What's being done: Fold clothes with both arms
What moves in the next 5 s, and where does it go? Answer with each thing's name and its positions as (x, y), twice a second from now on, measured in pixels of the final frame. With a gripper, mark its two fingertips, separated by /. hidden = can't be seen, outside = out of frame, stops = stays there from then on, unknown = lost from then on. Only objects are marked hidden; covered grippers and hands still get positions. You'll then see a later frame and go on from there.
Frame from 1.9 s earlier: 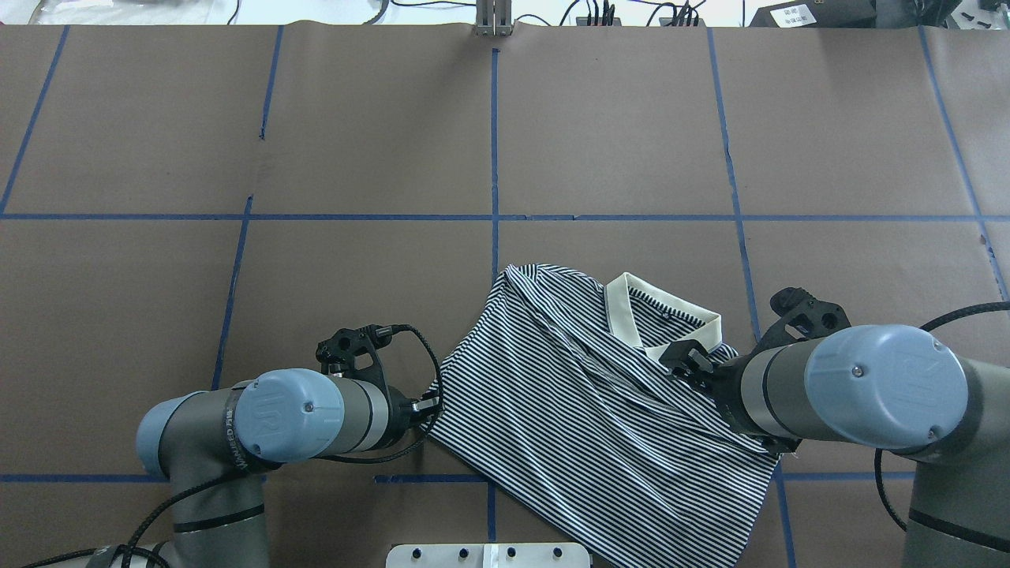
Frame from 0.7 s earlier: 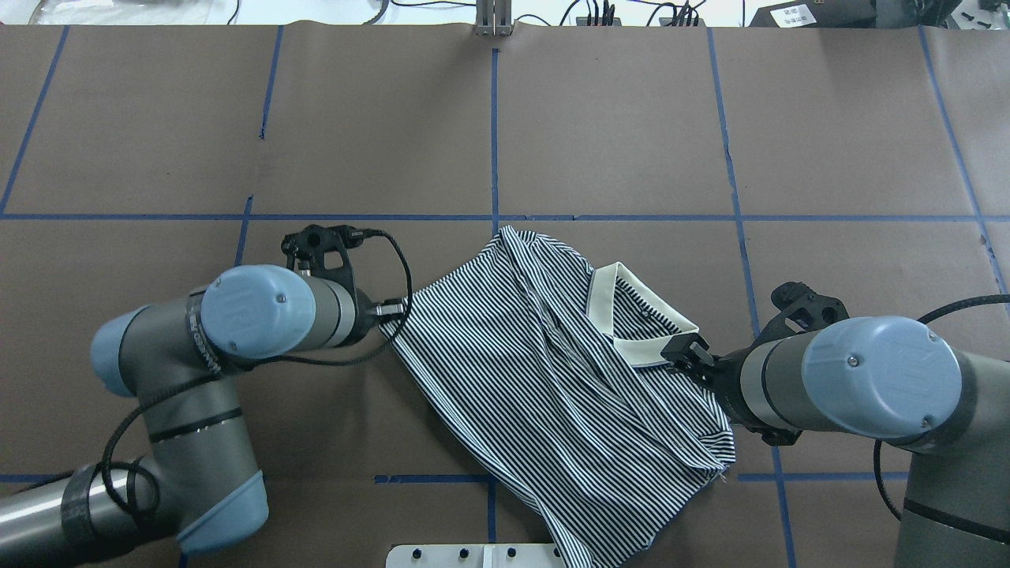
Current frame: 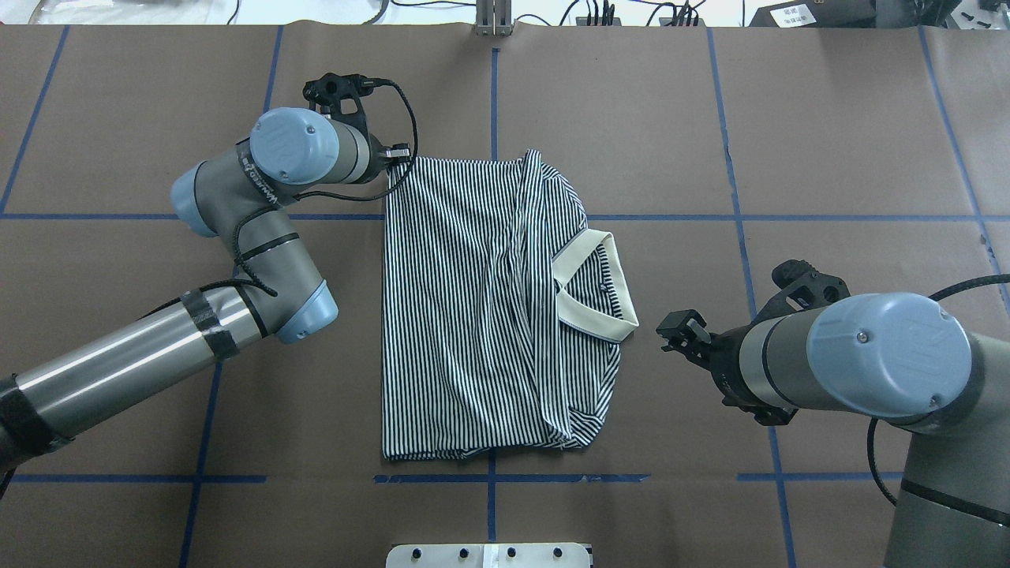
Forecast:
robot's left gripper: (387, 163)/(388, 163) (372, 145)/(398, 142) (322, 171)/(358, 168) (308, 182)/(343, 178) (305, 185)/(341, 181) (306, 188)/(342, 183) (310, 193)/(345, 187) (311, 192)/(346, 186) (308, 190)/(344, 184) (295, 195)/(332, 190) (294, 195)/(331, 189)
robot's right gripper: (668, 346)/(724, 395) (635, 327)/(688, 374) (569, 313)/(624, 349) (529, 347)/(590, 358) (524, 383)/(586, 382) (524, 404)/(585, 400) (548, 414)/(609, 409) (606, 420)/(669, 410) (579, 399)/(642, 390) (526, 377)/(586, 368) (527, 362)/(585, 352)

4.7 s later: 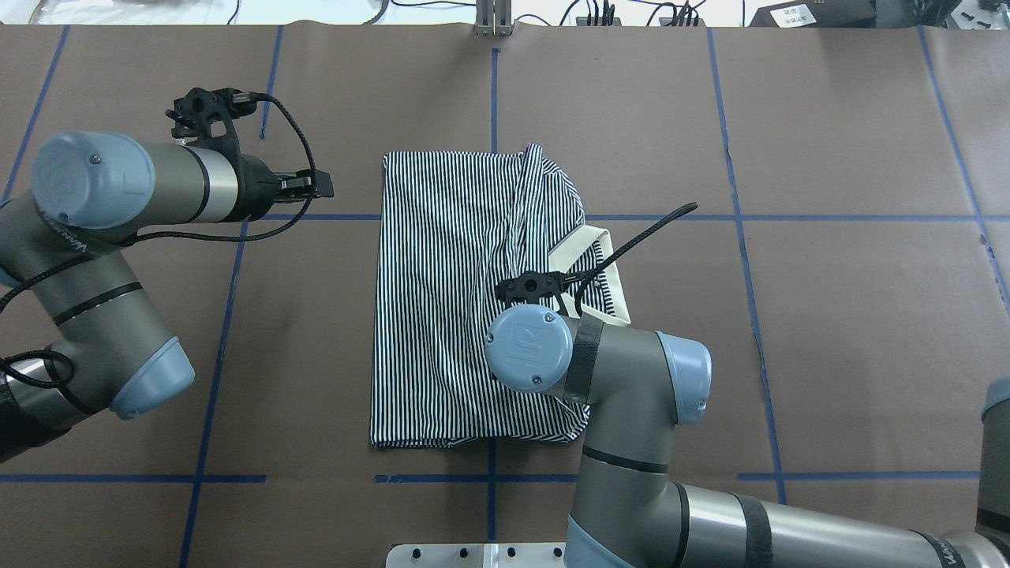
robot's left gripper: (294, 196)/(331, 190) (294, 195)/(331, 189) (294, 195)/(331, 189) (294, 195)/(331, 189) (294, 195)/(331, 190) (292, 196)/(330, 190) (292, 197)/(329, 191) (269, 216)/(306, 210) stops
robot's right gripper: (523, 370)/(582, 361) (528, 360)/(586, 349) (524, 358)/(582, 348) (526, 356)/(583, 346) (536, 346)/(593, 336) (582, 345)/(640, 332) (598, 332)/(657, 319) (532, 282)/(591, 273) (497, 264)/(554, 259) (517, 264)/(572, 258) (583, 260)/(637, 249)

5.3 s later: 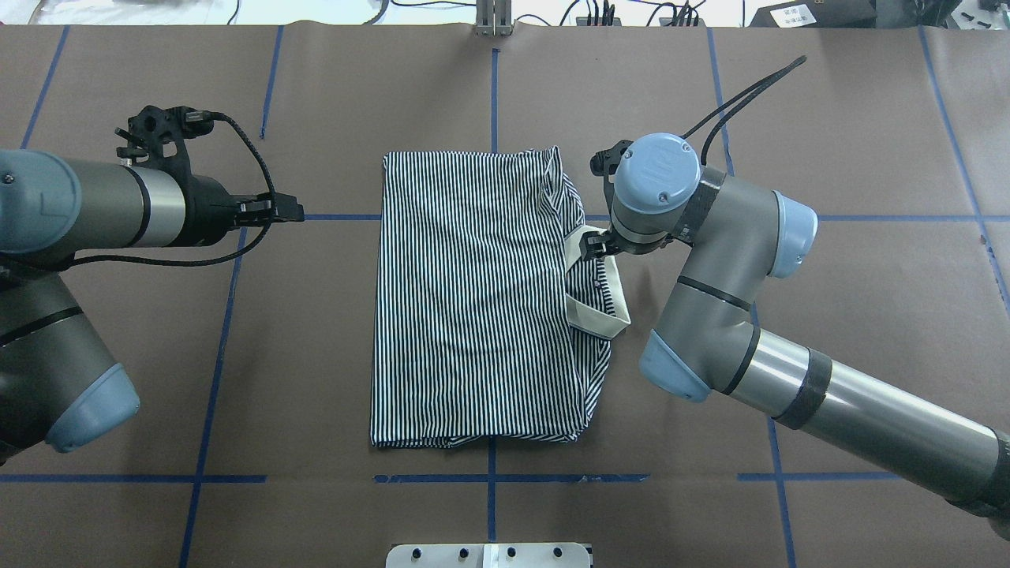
robot's right gripper: (602, 256)/(657, 244) (576, 238)/(632, 229) (532, 210)/(587, 206) (560, 189)/(612, 184) (570, 165)/(625, 162) (559, 237)/(616, 255) (548, 323)/(592, 353) (555, 368)/(594, 399) (562, 387)/(598, 416) (569, 394)/(600, 418) (571, 401)/(595, 420)

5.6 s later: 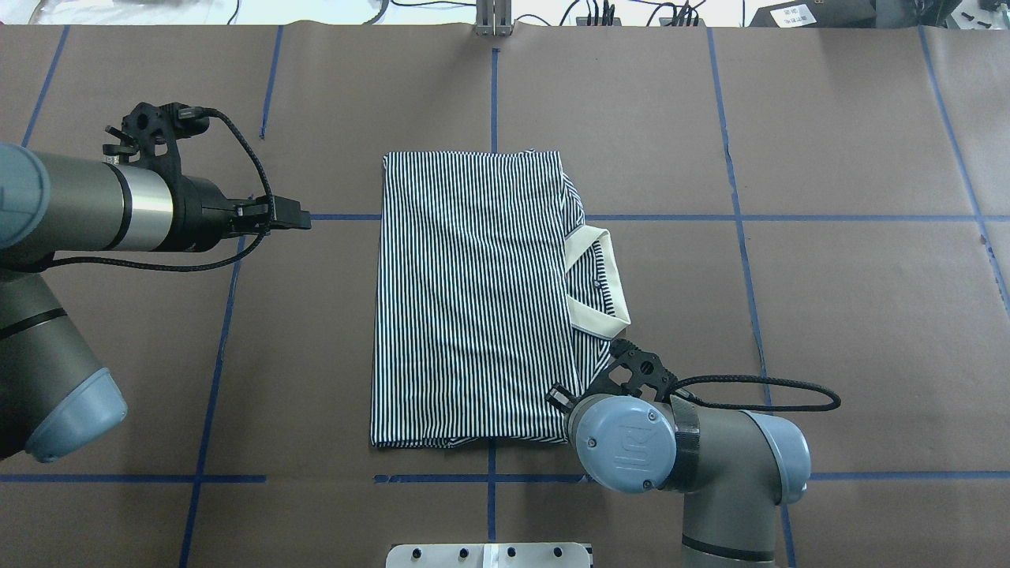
striped shirt with white collar: (489, 300) (489, 303) (489, 303) (489, 303) (489, 303) (489, 303) (489, 303) (490, 304) (492, 316) (492, 334) (490, 311)
robot's left gripper: (271, 226)/(308, 220) (279, 234)/(316, 224) (338, 320)/(373, 305) (358, 390)/(394, 374) (360, 413)/(393, 399) (361, 424)/(393, 411) (364, 443)/(395, 430) (375, 443)/(387, 438) (385, 447)/(386, 447) (390, 484)/(391, 484) (377, 354)/(378, 354)
robot's right gripper: (581, 415)/(582, 416) (577, 418)/(578, 419) (581, 418)/(582, 419) (581, 419)/(582, 420) (579, 419)/(581, 420) (579, 419)/(580, 420) (580, 419)/(581, 420) (581, 418)/(583, 419) (587, 419)/(588, 421) (608, 431)/(610, 433) (579, 319)/(581, 321)

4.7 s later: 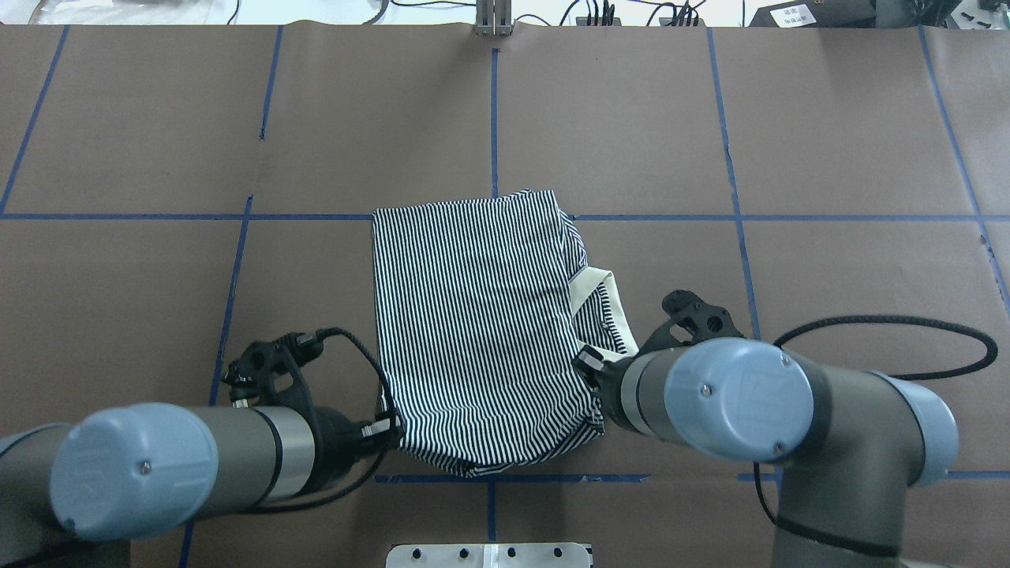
striped shirt with white collar: (491, 334) (489, 293) (488, 282) (486, 277) stops
robot's left gripper: (391, 441)/(392, 440) (368, 308)/(369, 308) (374, 243)/(376, 243) (345, 176)/(375, 171) (362, 173)/(378, 170) (431, 238)/(432, 238) (472, 264)/(473, 264) (465, 224)/(465, 224) (425, 141)/(426, 141) (321, 121)/(321, 121) (142, 82)/(143, 83)
robot's right gripper: (600, 394)/(602, 395) (566, 273)/(567, 275) (539, 208)/(540, 209) (538, 138)/(563, 155) (568, 119)/(615, 150) (628, 126)/(677, 156) (640, 130)/(690, 160) (647, 135)/(697, 165) (648, 133)/(698, 164) (710, 129)/(762, 157) (876, 118)/(933, 135)

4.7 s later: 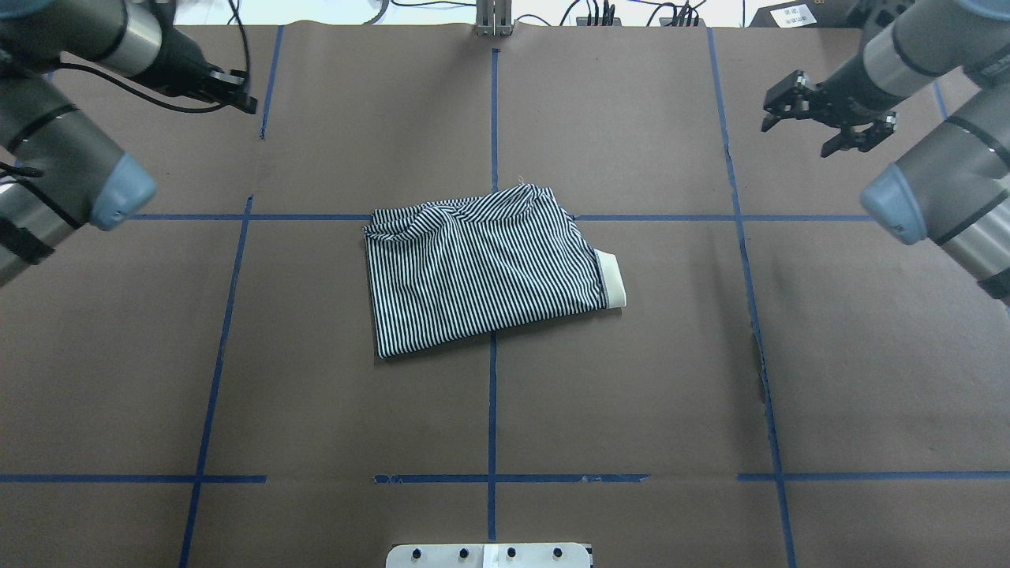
robot's left gripper: (249, 108)/(249, 108) (44, 60)/(45, 60) outside outside outside outside outside outside outside outside outside
robot's right gripper: (771, 127)/(825, 150) (965, 120)/outside outside outside outside outside outside outside outside outside outside

